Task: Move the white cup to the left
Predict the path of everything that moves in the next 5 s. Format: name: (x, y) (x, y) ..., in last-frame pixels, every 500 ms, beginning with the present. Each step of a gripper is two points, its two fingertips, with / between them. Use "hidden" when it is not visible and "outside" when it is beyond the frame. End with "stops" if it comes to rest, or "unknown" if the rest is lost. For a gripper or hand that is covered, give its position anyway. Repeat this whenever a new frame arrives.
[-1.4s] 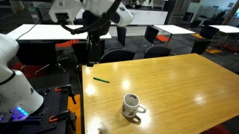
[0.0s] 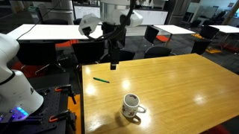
gripper: (114, 69)/(111, 57) (124, 78)/(119, 67) (125, 86)/(120, 74) (127, 91)/(121, 80) (128, 96)/(120, 85) (128, 98)/(119, 88) (130, 97)/(120, 88) (131, 99)/(121, 89) (132, 102)/(122, 93) stops

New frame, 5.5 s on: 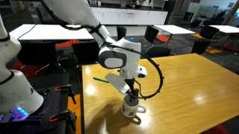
white patterned mug: (131, 106) (131, 106) (131, 106) (131, 105) (131, 102) (130, 97) (129, 91) (129, 89) stops
gripper: (131, 101)/(121, 92) (129, 100)/(123, 95) (126, 98)/(125, 97) (126, 97)/(125, 97) (126, 95)/(125, 94) (125, 90)/(124, 90) (124, 86)/(123, 86) (123, 83)/(122, 83) (123, 83)/(122, 82) (124, 82)/(122, 82) (128, 81)/(120, 78)

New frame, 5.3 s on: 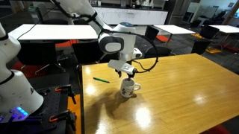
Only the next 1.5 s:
gripper: (129, 80)/(121, 77) (133, 76)/(122, 73) (136, 71)/(123, 68) (133, 66)/(119, 62)

